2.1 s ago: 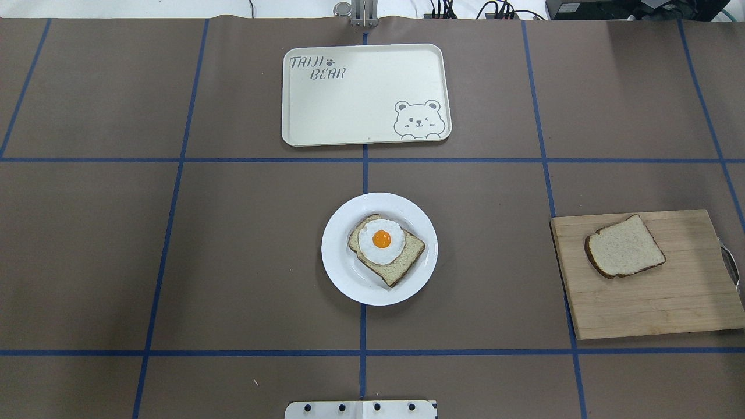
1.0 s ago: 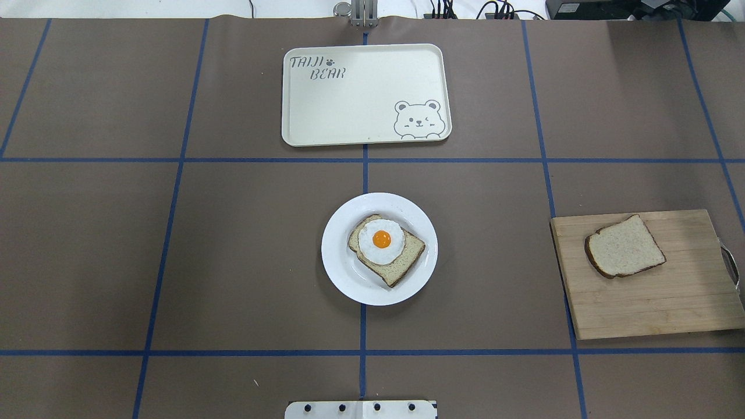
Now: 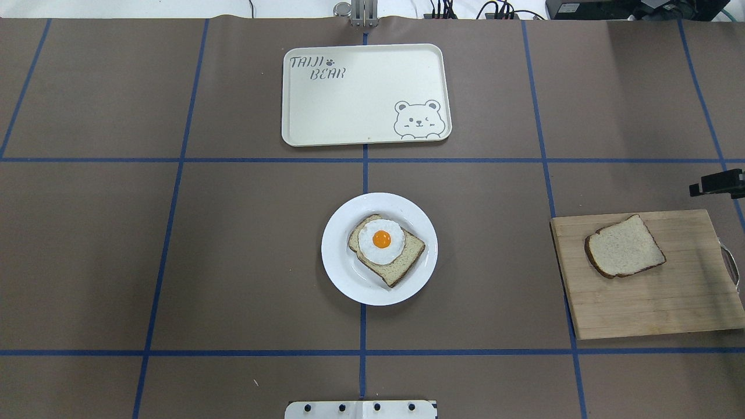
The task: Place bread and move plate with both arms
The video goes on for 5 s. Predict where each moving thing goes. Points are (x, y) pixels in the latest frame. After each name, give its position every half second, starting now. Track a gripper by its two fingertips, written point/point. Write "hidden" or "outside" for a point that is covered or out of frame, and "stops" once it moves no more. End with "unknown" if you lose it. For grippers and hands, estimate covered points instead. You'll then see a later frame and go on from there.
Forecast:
plain bread slice: (625, 246) (625, 246) (625, 246) (625, 246) (626, 246) (628, 246) (635, 249) (641, 248) (633, 236) (598, 212) (496, 174)
robot's right gripper: (692, 190)/(731, 192) (656, 220)/(687, 220) (649, 239)/(671, 238) (650, 250)/(668, 248) (647, 253)/(662, 251) (654, 254)/(658, 254) (665, 261)/(668, 261) (675, 256)/(677, 256) (667, 241)/(669, 241) (618, 202)/(620, 203) (523, 182)/(524, 184)

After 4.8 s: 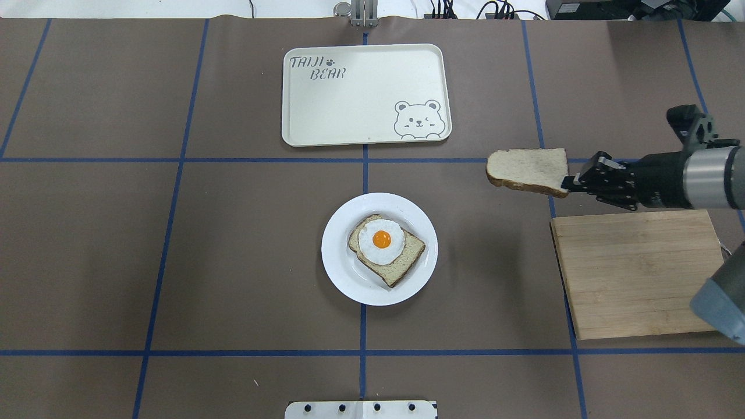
plain bread slice: (529, 171) (437, 178) (399, 207) (389, 231) (383, 242) (379, 245) stops
robot's left gripper: outside outside outside outside outside outside outside (65, 122)/(95, 129) (168, 191)/(196, 183) (269, 257)/(298, 248) (317, 277)/(342, 268)
robot's right gripper: (560, 183)/(561, 185) (457, 193)/(459, 194) (404, 229)/(405, 230) (399, 265)/(400, 266) (396, 250)/(411, 262) (441, 170)/(483, 193) (570, 118)/(618, 124) (728, 129)/outside outside outside outside

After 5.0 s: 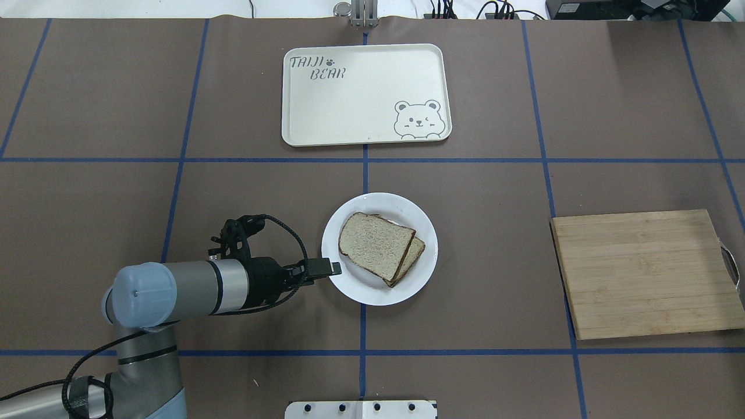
plain bread slice: (377, 246) (377, 246) (378, 245) (378, 245) (383, 241) (388, 217) (393, 193) (382, 154) (371, 114) (361, 75) (358, 77)
white round plate: (380, 249) (380, 249) (380, 249) (380, 249) (387, 245) (391, 221) (395, 197) (384, 159) (374, 121) (363, 82) (361, 82)
yellowish bread slice: (387, 250) (387, 250) (387, 250) (387, 250) (394, 246) (399, 223) (403, 199) (391, 159) (380, 120) (368, 81) (366, 81)
robot's left gripper: (315, 277)/(341, 268) (331, 278)/(352, 268) (332, 279)/(351, 268) (340, 277)/(357, 268) (349, 272)/(360, 265) (360, 266)/(361, 265) (361, 224)/(362, 222) (353, 135)/(354, 133) (346, 102)/(346, 100) (348, 107)/(351, 103) (324, 136)/(346, 108)

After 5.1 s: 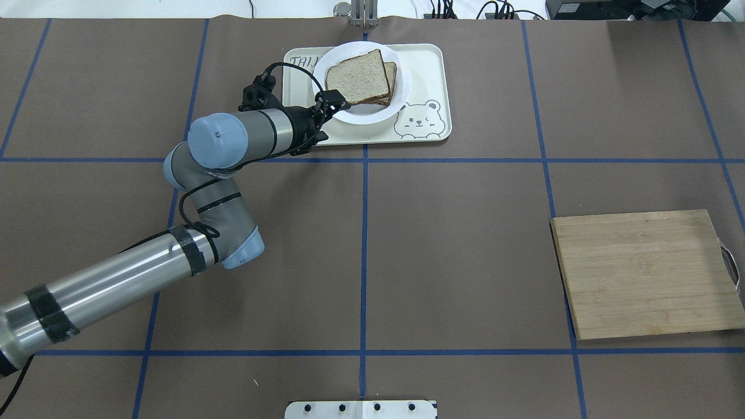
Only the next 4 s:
robot's left gripper: (316, 138)/(341, 110) (227, 113)/(261, 95) (88, 91)/(131, 101) outside outside outside outside outside outside

